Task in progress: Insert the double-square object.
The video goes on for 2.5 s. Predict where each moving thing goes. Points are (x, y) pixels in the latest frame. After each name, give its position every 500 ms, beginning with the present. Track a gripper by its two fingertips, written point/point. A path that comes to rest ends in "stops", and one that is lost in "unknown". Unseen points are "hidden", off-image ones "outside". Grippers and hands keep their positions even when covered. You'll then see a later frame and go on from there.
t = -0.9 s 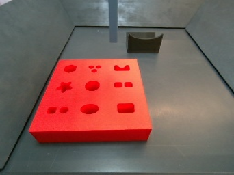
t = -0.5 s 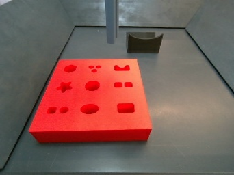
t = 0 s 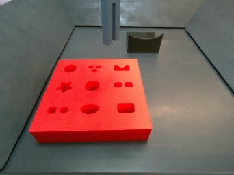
blue-gray double-square peg: (110, 11) (112, 12) (113, 18) (119, 31) (124, 43) (128, 53)
robot gripper: outside outside (116, 1)/(115, 0) (122, 18)/(121, 15) (128, 34)/(126, 30) (132, 47)/(131, 42)

